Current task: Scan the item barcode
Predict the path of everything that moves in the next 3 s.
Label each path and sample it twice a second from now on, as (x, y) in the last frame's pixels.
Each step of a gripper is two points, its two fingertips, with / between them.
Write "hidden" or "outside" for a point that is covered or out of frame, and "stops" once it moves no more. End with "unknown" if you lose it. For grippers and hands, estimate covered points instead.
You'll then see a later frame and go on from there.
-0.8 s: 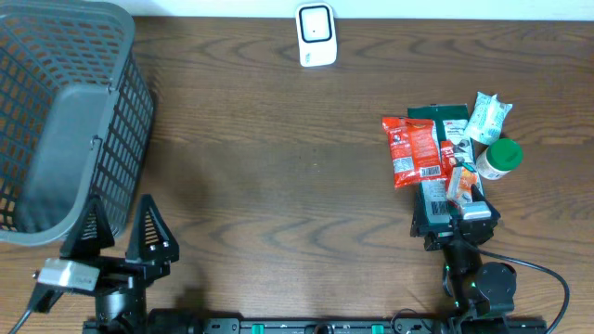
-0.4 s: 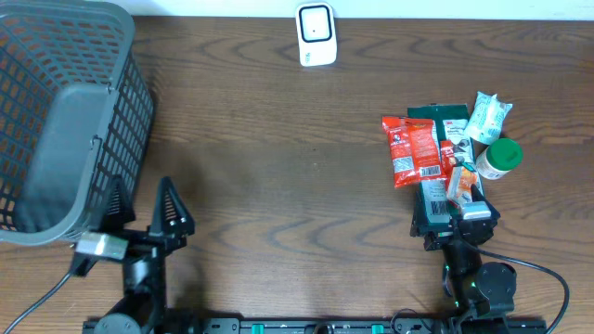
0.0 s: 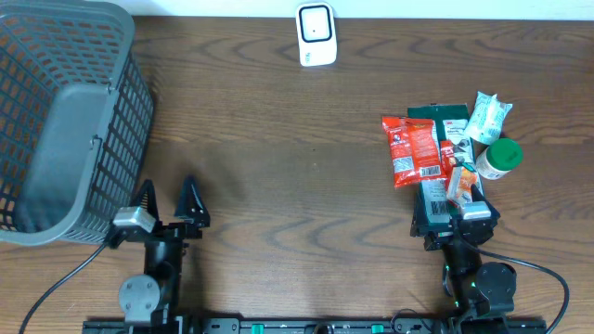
robot's left gripper: (149, 174)/(191, 175) (164, 181)/(208, 185) stops

